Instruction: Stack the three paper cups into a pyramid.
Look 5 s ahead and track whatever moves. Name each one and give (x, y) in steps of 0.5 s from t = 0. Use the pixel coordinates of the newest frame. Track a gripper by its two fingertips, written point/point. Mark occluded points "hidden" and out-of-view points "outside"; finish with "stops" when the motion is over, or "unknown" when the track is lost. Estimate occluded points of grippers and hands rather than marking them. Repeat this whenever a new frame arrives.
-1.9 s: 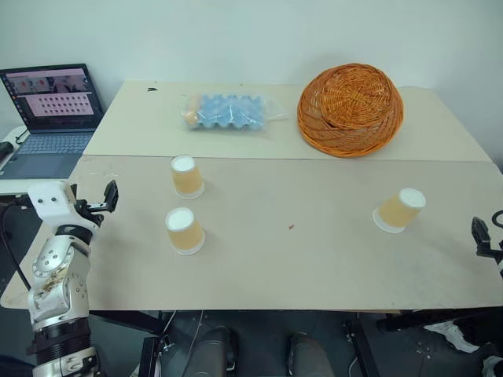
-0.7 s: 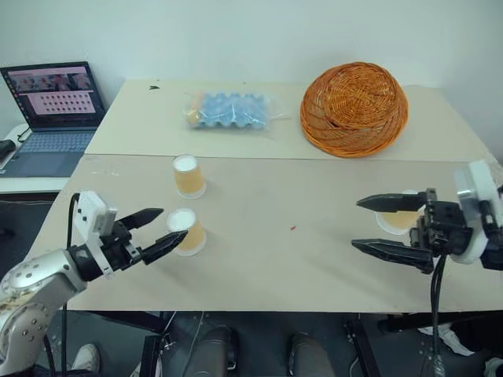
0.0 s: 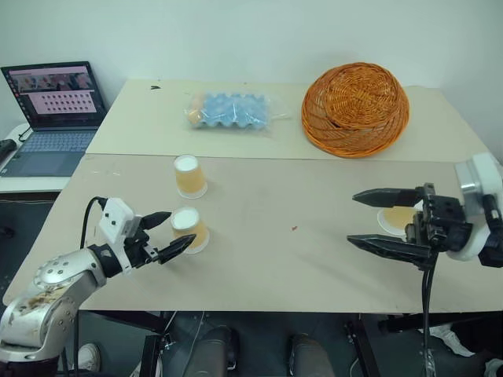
tan and white paper cup: (190, 230) (191, 230) (192, 225) (260, 195) (313, 194) (312, 211) (310, 215) stops
left gripper: (171, 213)/(196, 235) (185, 207)/(208, 228) (190, 200)/(211, 219) (263, 170)/(282, 192) (321, 169)/(337, 195) (324, 189)/(334, 215) (325, 193)/(334, 225) (307, 158)/(316, 192) (237, 106)/(270, 126) (194, 158)/(226, 163) (178, 181)/(211, 181)
right gripper: (347, 237)/(352, 197) (348, 234)/(356, 194) (348, 233)/(358, 194) (356, 227)/(370, 189) (364, 234)/(384, 195) (365, 238)/(388, 199) (367, 235)/(392, 197) (366, 233)/(391, 194) (359, 232)/(380, 193) (354, 232)/(372, 194) (351, 233)/(368, 196)

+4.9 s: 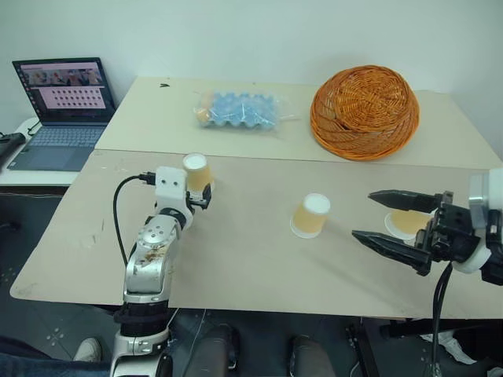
tan and white paper cup: (197, 175) (197, 175) (201, 175) (204, 176) (259, 198) (279, 208) (272, 208) (272, 210) (276, 213) stops
left gripper: (178, 183)/(210, 183) (182, 175)/(214, 174) (187, 168)/(216, 167) (191, 163)/(216, 161) (259, 175)/(275, 196) (286, 183)/(297, 212) (280, 184)/(289, 211) (280, 187)/(290, 213) (283, 191)/(293, 218) (277, 192)/(287, 223) (261, 199)/(269, 229)
right gripper: (351, 232)/(368, 196) (351, 235)/(367, 200) (350, 237)/(367, 201) (351, 238)/(367, 202) (351, 236)/(369, 201) (355, 237)/(375, 202) (358, 238)/(380, 204) (362, 238)/(384, 203) (364, 237)/(387, 201) stops

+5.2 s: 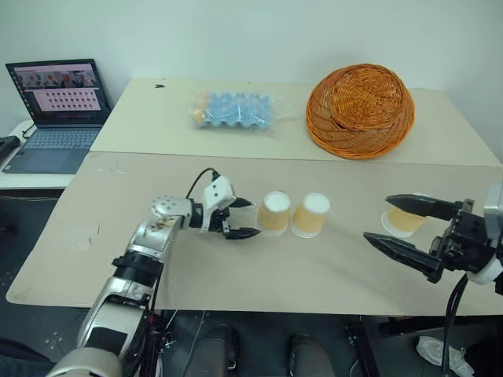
tan and white paper cup: (313, 216) (317, 217) (303, 214) stops
tan and white paper cup: (411, 217) (416, 219) (400, 211) (399, 208) (399, 208) (399, 208) (400, 208) (398, 192) (385, 115) (310, 163) (306, 185)
left gripper: (253, 203)/(261, 232) (206, 165)/(237, 173) (246, 171)/(273, 197) (256, 175)/(274, 207) (256, 175)/(274, 207) (256, 174)/(274, 206) (256, 173)/(275, 205) (255, 174)/(275, 206) (251, 180)/(270, 212) (232, 181)/(251, 216) (236, 182)/(255, 218)
right gripper: (363, 233)/(385, 199) (409, 228)/(446, 209) (424, 217)/(464, 218) (383, 210)/(420, 210) (388, 195)/(425, 195) (390, 184)/(426, 185) (393, 185)/(424, 185) (390, 171)/(420, 166) (371, 98)/(403, 75) (295, 154)/(310, 130) (291, 178)/(303, 156)

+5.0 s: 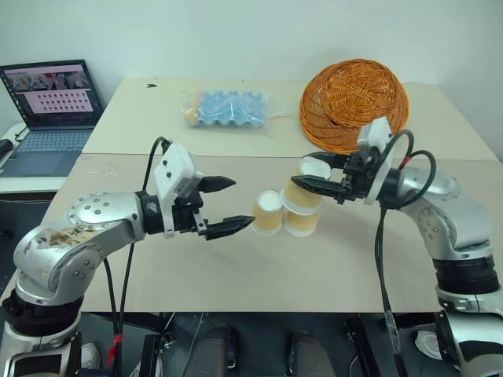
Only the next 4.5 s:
tan and white paper cup: (306, 185) (303, 186) (301, 187) (299, 185) (294, 184) (292, 188) (292, 188) (293, 188) stops
left gripper: (236, 182)/(255, 218) (236, 182)/(256, 217) (236, 182)/(256, 217) (237, 180)/(257, 214) (237, 181)/(257, 214) (238, 181)/(258, 214) (239, 181)/(258, 214) (239, 181)/(259, 214) (238, 181)/(258, 214) (173, 159)/(205, 175)
right gripper: (291, 178)/(303, 156) (287, 180)/(299, 157) (284, 181)/(296, 158) (281, 181)/(294, 156) (275, 180)/(288, 154) (273, 184)/(285, 159) (273, 190)/(290, 158) (282, 196)/(304, 162) (315, 203)/(334, 175) (386, 179)/(419, 164)

